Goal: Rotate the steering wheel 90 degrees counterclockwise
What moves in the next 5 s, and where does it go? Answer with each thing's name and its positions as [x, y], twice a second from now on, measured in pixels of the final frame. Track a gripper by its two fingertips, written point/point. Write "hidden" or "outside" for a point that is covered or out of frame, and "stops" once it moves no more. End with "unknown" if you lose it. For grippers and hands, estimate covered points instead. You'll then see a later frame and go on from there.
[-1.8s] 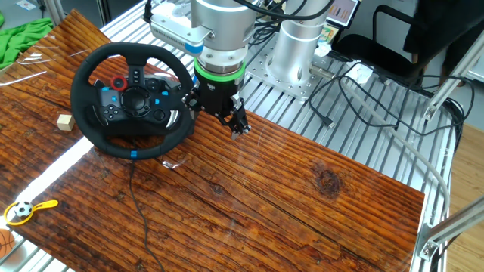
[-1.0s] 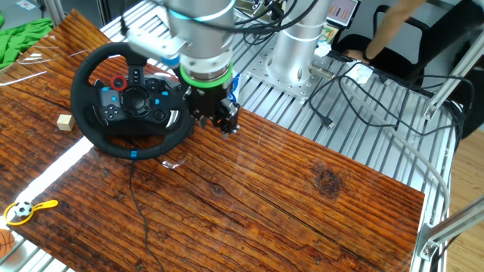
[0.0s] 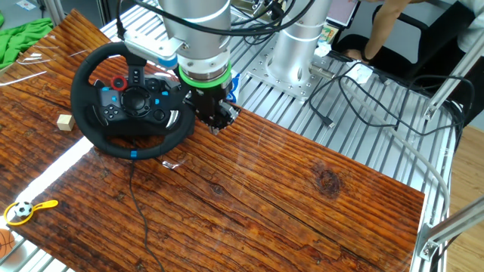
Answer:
gripper: [216, 130]/[216, 130] [215, 125]/[215, 125] [214, 116]/[214, 116] [208, 107]/[208, 107] [204, 107]/[204, 107] [195, 108]/[195, 108] [188, 109]/[188, 109] [182, 107]/[182, 107] [169, 105]/[169, 105] stops

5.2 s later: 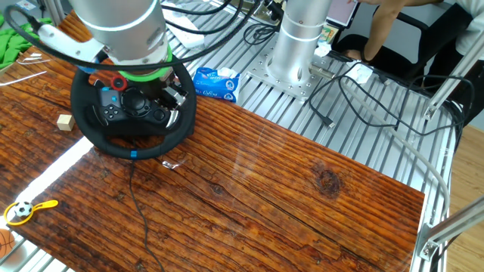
gripper: [166, 105]/[166, 105] [167, 104]/[167, 104] [166, 105]/[166, 105] [166, 105]/[166, 105] [167, 104]/[167, 104] [167, 105]/[167, 105] [172, 96]/[172, 96] [167, 83]/[167, 83] [161, 78]/[161, 78] [153, 75]/[153, 75] [152, 73]/[152, 73]

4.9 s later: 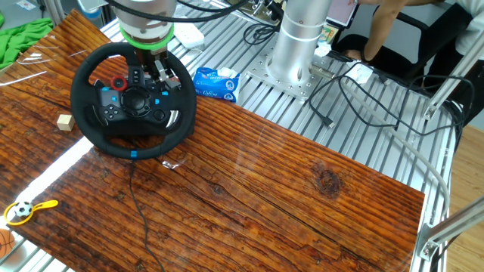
gripper: [152, 74]/[152, 74] [152, 72]/[152, 72] [151, 70]/[151, 70] [148, 68]/[148, 68] [145, 67]/[145, 67] [143, 68]/[143, 68] [144, 67]/[144, 67] [144, 67]/[144, 67] [140, 68]/[140, 68] [133, 71]/[133, 71] [127, 72]/[127, 72]

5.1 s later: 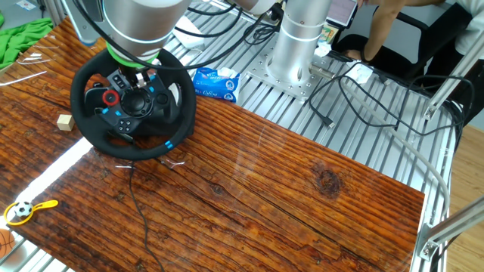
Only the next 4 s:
gripper: [125, 72]/[125, 72] [121, 74]/[121, 74] [119, 78]/[119, 78] [117, 80]/[117, 80] [117, 82]/[117, 82] [117, 86]/[117, 86] [122, 90]/[122, 90] [134, 94]/[134, 94] [153, 91]/[153, 91]

